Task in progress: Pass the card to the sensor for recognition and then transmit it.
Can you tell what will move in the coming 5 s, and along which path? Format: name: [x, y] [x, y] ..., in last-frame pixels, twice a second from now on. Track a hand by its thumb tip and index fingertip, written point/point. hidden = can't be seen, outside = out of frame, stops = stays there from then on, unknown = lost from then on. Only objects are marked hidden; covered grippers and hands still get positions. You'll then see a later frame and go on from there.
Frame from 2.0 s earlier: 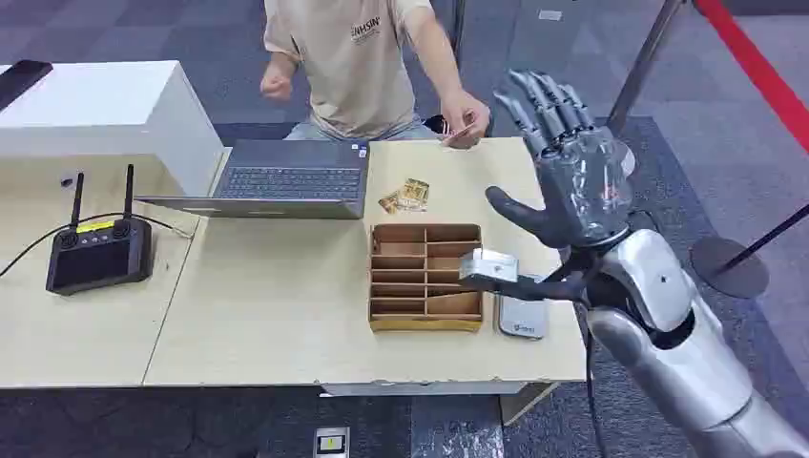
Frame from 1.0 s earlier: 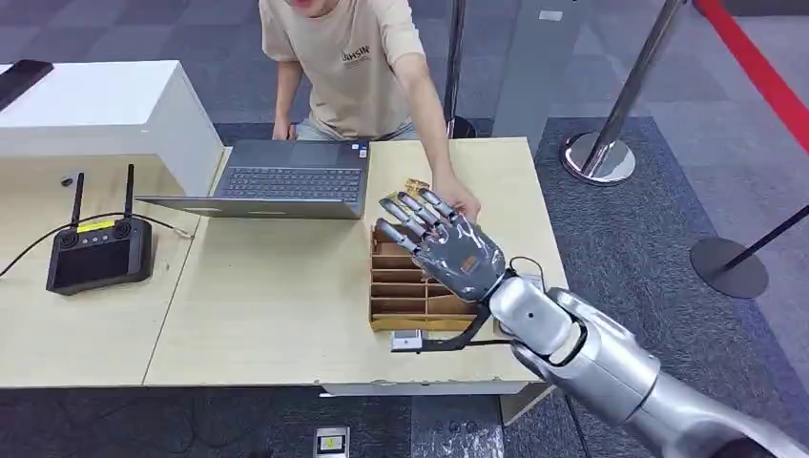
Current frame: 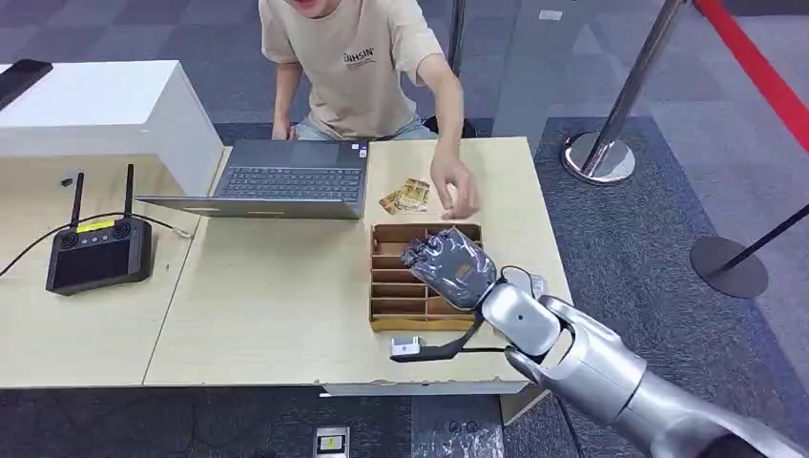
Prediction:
gold printed card: hidden hidden hidden [553, 244] [571, 269] [575, 285] [557, 297] [535, 303] [524, 303] [516, 303] [543, 259]
robot hand: [418, 268]/[404, 258] [462, 260]/[451, 247] [506, 252]/[498, 236] [546, 250]/[542, 231] [573, 270]/[574, 251] [581, 284]/[582, 266] [565, 295]/[564, 276] [544, 299]/[542, 280] [534, 298]/[532, 278] [524, 297]/[522, 276] [544, 259]/[540, 238]
human hand on the right: [447, 206]/[456, 214] [413, 175]/[420, 184] [379, 144]/[383, 153] [357, 125]/[360, 135] [383, 153]/[391, 162] [393, 181]/[402, 194] [398, 195]/[403, 208] [402, 197]/[406, 209] [403, 197]/[408, 208] stops

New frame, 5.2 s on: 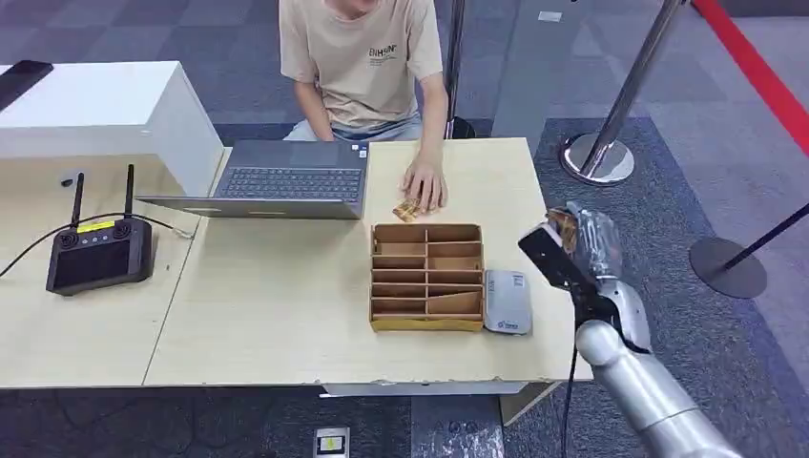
gold printed card: [562, 229] [537, 95] hidden hidden hidden [404, 177] [404, 184] [403, 191] [405, 195] [403, 185] [398, 166]
gold printed card: [413, 202] [418, 197] [416, 201] [415, 202] [415, 202] [415, 202] [409, 202] [403, 202] [402, 202] [400, 190] [396, 169]
gold printed card: [410, 209] [410, 209] [410, 209] [410, 209] [410, 209] [410, 209] [405, 208] [400, 206] [399, 206] [398, 193] [395, 172]
robot hand: [559, 234]/[555, 213] [533, 106]/[523, 76] [453, 115]/[442, 91] [466, 132]/[469, 92] [480, 148]/[495, 94] [493, 164]/[521, 95] [485, 205]/[501, 151] [477, 245]/[482, 208] [468, 249]/[469, 232] [460, 253]/[460, 237] [454, 264]/[453, 234]
human hand on the right: [403, 190]/[412, 204] [421, 181]/[432, 194] [445, 149]/[458, 156] [428, 155]/[440, 164] [410, 161]/[422, 173] [393, 167]/[404, 182] [391, 177]/[403, 188] [389, 188]/[402, 194] [398, 186]/[410, 191] [399, 175]/[409, 181] [392, 160]/[403, 167]

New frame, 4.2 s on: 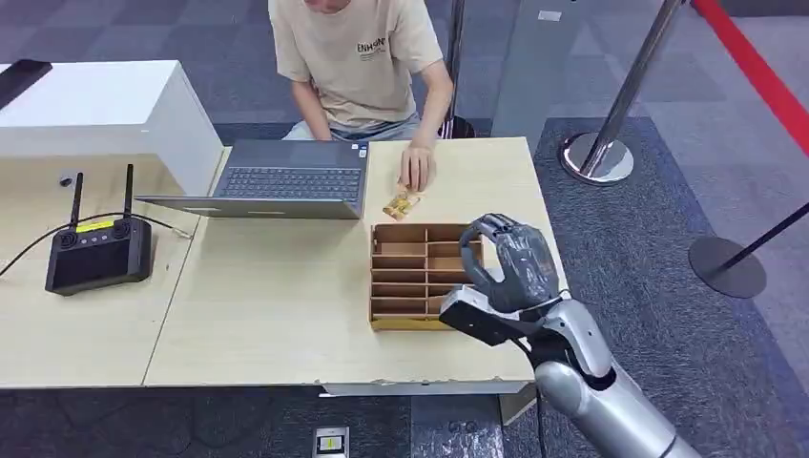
gold printed card: [406, 196] [401, 178] [396, 159] [393, 145] [402, 147] [413, 186] [425, 234] [432, 263] hidden hidden [458, 269]
gold printed card: [402, 202] [398, 182] [395, 161] [393, 145] [402, 147] [407, 164] [412, 184] [415, 196] stops
gold printed card: [399, 206] [397, 185] [394, 163] [393, 146] [401, 149] [403, 167] [404, 189] [404, 202] stops
robot hand: [464, 247]/[464, 239] [458, 258]/[457, 236] [452, 268]/[450, 233] [448, 277]/[445, 233] [451, 274]/[448, 247] [453, 275]/[453, 250] [454, 277]/[457, 250] [457, 280]/[462, 251] [460, 284]/[466, 252] [463, 292]/[470, 254] [461, 275]/[463, 263]
human hand on the right: [403, 183]/[413, 190] [396, 169]/[407, 175] [390, 154]/[400, 161] [386, 142]/[396, 150] [397, 143]/[404, 151] [408, 181]/[418, 187] [418, 227]/[434, 231] [426, 258]/[446, 263] [431, 263]/[453, 280] [432, 269]/[451, 291] [439, 254]/[453, 258]

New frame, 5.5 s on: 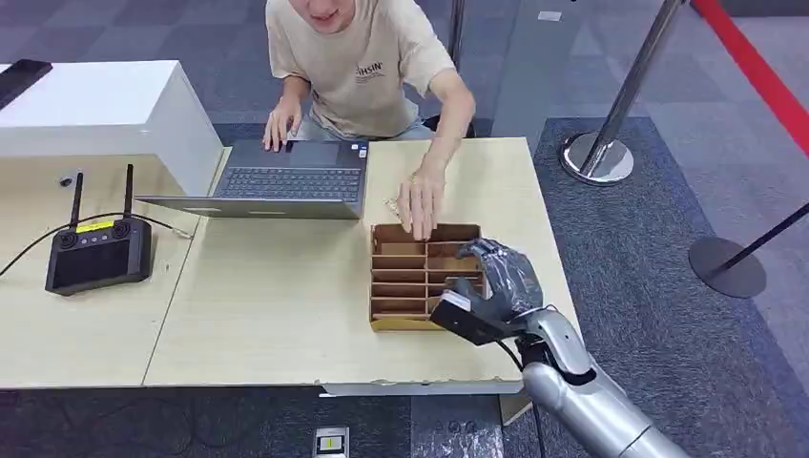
gold printed card: [463, 272] [463, 272] [463, 272] [463, 271] [463, 269] [463, 271] [462, 269] [459, 267] [456, 267] [458, 264] [441, 177]
robot hand: [458, 282]/[458, 253] [459, 281]/[457, 259] [459, 280]/[455, 264] [460, 280]/[456, 259] [463, 272]/[460, 256] [462, 269]/[461, 258] [461, 272]/[458, 259] [458, 272]/[456, 258] [458, 272]/[456, 258] [458, 268]/[456, 257] [449, 181]/[453, 165]
human hand on the right: [406, 225]/[417, 238] [441, 192]/[452, 208] [455, 178]/[466, 195] [458, 180]/[466, 195] [436, 185]/[444, 200] [393, 228]/[416, 230] [410, 219]/[429, 228] [458, 189]/[474, 209] [404, 181]/[416, 194] [406, 192]/[416, 200] [408, 191]/[417, 200]

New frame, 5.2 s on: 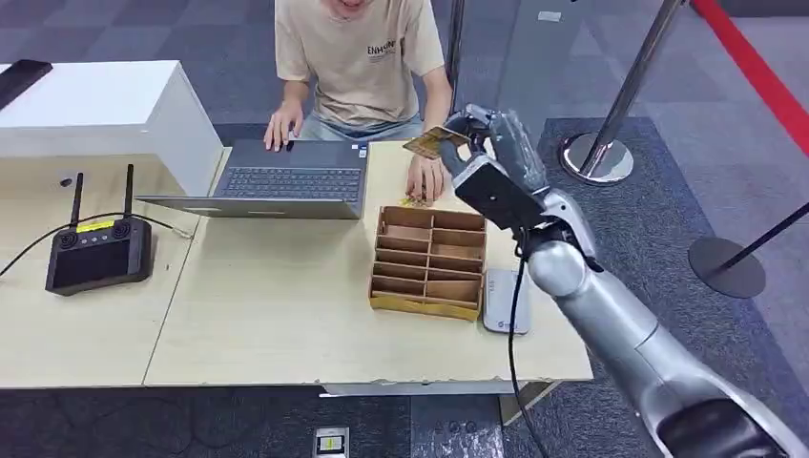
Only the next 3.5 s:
gold printed card: [435, 142] [412, 87] hidden hidden hidden hidden hidden hidden
robot hand: [446, 146]/[451, 128] [425, 87]/[425, 68] [417, 118]/[410, 99] [412, 144]/[399, 125] [416, 151]/[403, 131] [416, 152]/[403, 131] [413, 159]/[399, 130] [401, 185]/[387, 120]
human hand on the right: [408, 191]/[417, 200] [406, 187]/[416, 200] [408, 188]/[419, 198] [410, 188]/[422, 197] [412, 182]/[424, 192] [408, 163]/[418, 172] [414, 140]/[423, 151] [423, 142]/[434, 154]

